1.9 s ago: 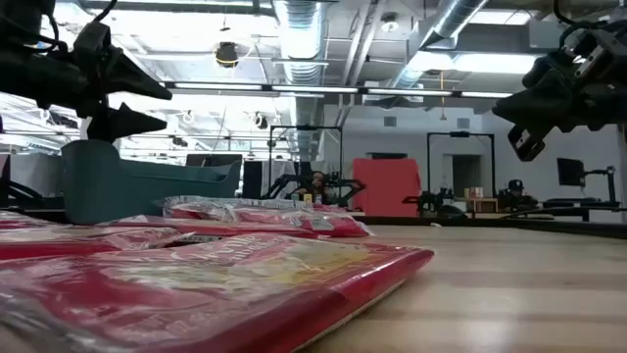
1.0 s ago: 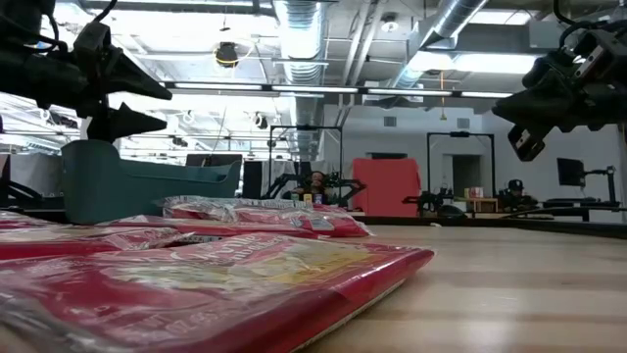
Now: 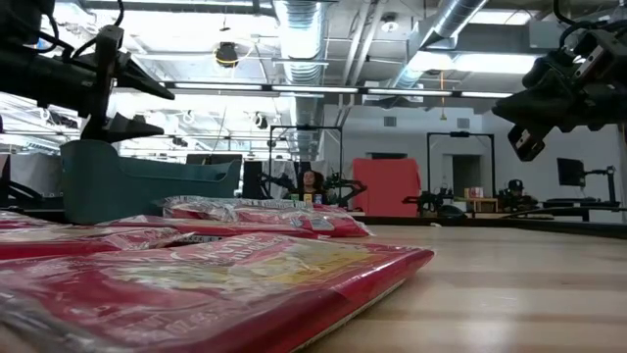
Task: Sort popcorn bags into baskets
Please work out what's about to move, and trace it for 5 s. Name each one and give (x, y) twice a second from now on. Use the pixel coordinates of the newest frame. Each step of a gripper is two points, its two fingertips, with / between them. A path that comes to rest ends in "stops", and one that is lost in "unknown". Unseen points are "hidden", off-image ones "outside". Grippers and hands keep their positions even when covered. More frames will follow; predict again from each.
red popcorn bag: (12, 224) (12, 224) (12, 224) (12, 224) (12, 224) (12, 225) (16, 223) (39, 210) (62, 197) (87, 178) (123, 132)
red popcorn bag: (196, 290) (196, 290) (196, 290) (196, 290) (196, 290) (196, 290) (210, 291) (278, 294) (347, 297) (402, 299) (402, 299)
red popcorn bag: (73, 244) (73, 244) (73, 244) (73, 244) (73, 244) (73, 244) (79, 245) (108, 247) (136, 250) (159, 252) (159, 252)
robot's left gripper: (163, 129)/(172, 98) (161, 131)/(171, 99) (175, 60)/(170, 19) (158, 50)/(164, 2) (63, 149)/(11, 118) (72, 213)/(3, 197) (14, 254)/outside outside (75, 193)/(75, 193) (169, 151)/(169, 151) (201, 112)/(201, 112)
robot's right gripper: (496, 106)/(492, 114) (488, 102)/(485, 110) (494, 28)/(489, 37) (494, 17)/(489, 26) (492, 29)/(479, 58) (491, 35)/(477, 69) stops

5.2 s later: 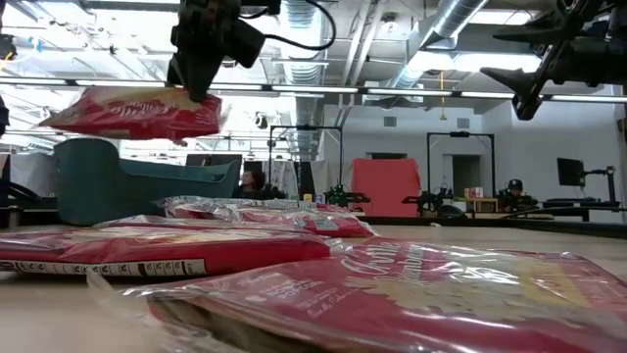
red popcorn bag: (137, 114) (171, 123) (157, 151) hidden hidden hidden hidden hidden hidden hidden hidden
red popcorn bag: (208, 229) (208, 229) (208, 229) (208, 229) (208, 229) (208, 229) (208, 229) (219, 229) (247, 227) (269, 219) (265, 186)
robot's left gripper: (198, 103)/(198, 103) (199, 115)/(199, 115) (179, 141)/(179, 141) (171, 170)/(171, 170) (170, 173)/(181, 171) (229, 103)/(246, 79) (189, 95)/(223, 79) (107, 201)/(161, 195) (135, 255)/(189, 229) (174, 267)/(175, 266) (234, 173)/(234, 172)
robot's right gripper: (490, 37)/(477, 72) (488, 50)/(477, 85) (488, 50)/(477, 85) (487, 51)/(477, 85) (488, 50)/(477, 85) (488, 50)/(477, 85) (487, 56)/(478, 90) stops

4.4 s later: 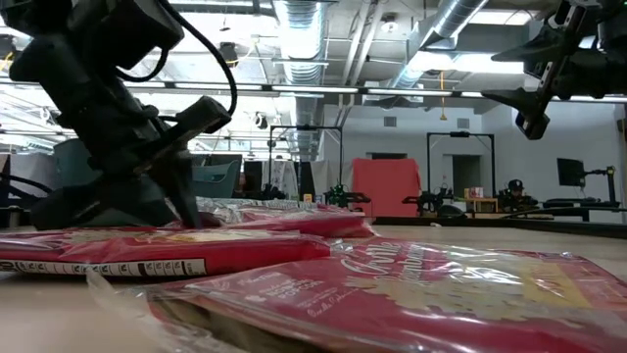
red popcorn bag: (269, 226) (266, 193) (262, 160) (250, 115) (216, 77) (168, 102) (159, 149) (165, 165) (165, 170) hidden hidden
red popcorn bag: (299, 221) (299, 221) (299, 221) (299, 221) (299, 221) (299, 221) (299, 221) (299, 221) (303, 221) (310, 222) (312, 223)
robot's left gripper: (164, 266)/(170, 263) (229, 189)/(229, 189) (249, 111)/(249, 111) (245, 64)/(245, 64) (212, 26)/(212, 26) (168, 59)/(168, 59) (161, 110)/(161, 110) (153, 132)/(155, 131) (137, 147)/(154, 134) (142, 133)/(159, 116) (210, 63)/(217, 38)
robot's right gripper: (489, 59)/(480, 95) (491, 58)/(481, 94) (490, 59)/(480, 95) (489, 60)/(480, 96) (488, 61)/(479, 96) (486, 63)/(479, 98) (486, 64)/(479, 99) (487, 68)/(479, 103) (487, 68)/(479, 102) (487, 68)/(479, 102) (481, 79)/(472, 109)

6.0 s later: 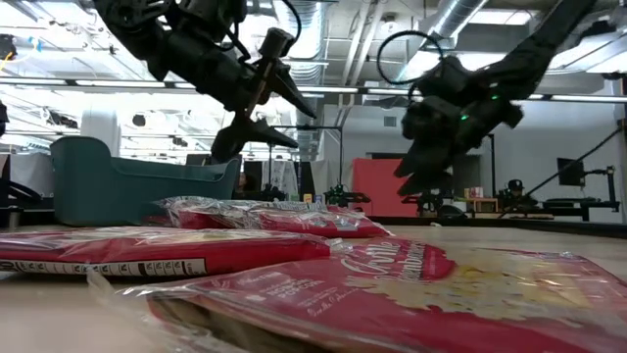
red popcorn bag: (312, 223) (315, 223) (319, 223) (325, 188) (350, 157) (364, 127) (375, 98) (382, 82) (384, 75) (380, 70) (366, 70)
robot's left gripper: (302, 145)/(317, 118) (298, 151)/(313, 124) (290, 160)/(307, 135) (291, 159)/(307, 134) (311, 131)/(322, 102) (315, 124)/(326, 96) (321, 93)/(331, 67) (319, 97)/(331, 67) (318, 98)/(329, 70) (318, 97)/(328, 68) (323, 84)/(331, 56)
robot's right gripper: (392, 175)/(396, 195) (351, 210)/(355, 231) (346, 220)/(346, 221) (358, 161)/(358, 161) (385, 129)/(385, 129) (405, 103)/(405, 104) (409, 72)/(409, 74) (403, 54)/(403, 55) (413, 50)/(413, 51) (407, 42)/(407, 43) (393, 51)/(393, 52)

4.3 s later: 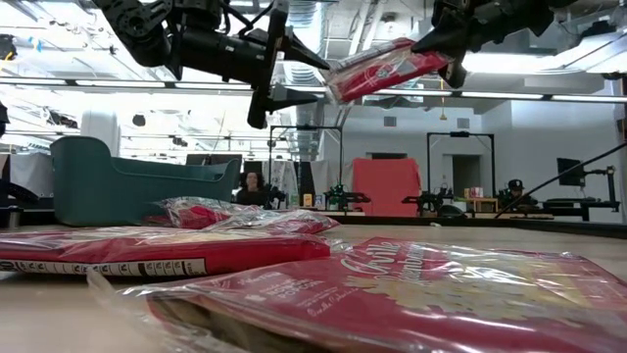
red popcorn bag: (386, 71) (372, 70) (366, 70) (358, 73) (302, 82) (222, 108) (173, 149) (149, 169) (139, 176) (143, 171) hidden
robot's left gripper: (319, 98)/(329, 68) (319, 95)/(329, 66) (324, 87)/(328, 76) (321, 88)/(321, 87) (288, 68)/(288, 68) (191, 86)/(191, 86) (147, 127)/(147, 127) (122, 160)/(126, 159) (107, 163)/(141, 153) (123, 143)/(158, 131) (158, 125)/(189, 108)
robot's right gripper: (410, 49)/(410, 50) (399, 43)/(399, 45) (389, 46)/(389, 48) (391, 45)/(390, 54) (402, 43)/(402, 67) (403, 48)/(404, 69) (405, 52)/(405, 73) (405, 53)/(406, 73) (404, 49)/(404, 70) (405, 52)/(405, 73) (406, 56)/(404, 76)

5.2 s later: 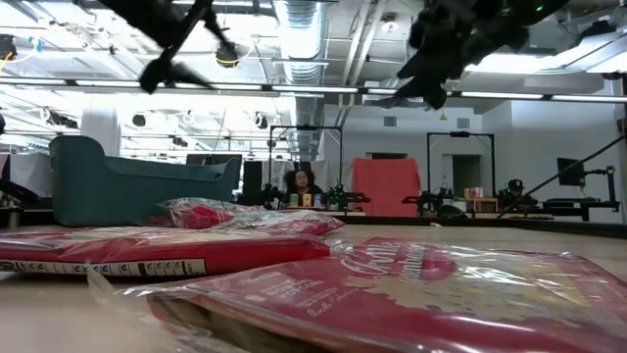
red popcorn bag: (279, 225) (279, 225) (279, 225) (279, 225) (280, 228) (296, 206) (303, 188) (315, 190) (331, 191) (344, 155) (357, 76)
robot's left gripper: (222, 88)/(242, 58) (254, 106)/(277, 71) (253, 106)/(277, 70) (252, 107)/(276, 72) (251, 107)/(276, 72) (220, 132)/(250, 101) (238, 159)/(266, 136) (283, 197)/(305, 174) (319, 186)/(323, 177) (326, 160)/(327, 159) (301, 61)/(301, 60)
robot's right gripper: (396, 80)/(393, 99) (348, 165)/(349, 179) (320, 207)/(324, 218) (314, 209)/(319, 220) (318, 222)/(318, 223) (330, 171)/(330, 171) (330, 138)/(330, 138) (336, 139)/(336, 139) (337, 140)/(337, 140) (351, 107)/(350, 113) (385, 87)/(385, 91)

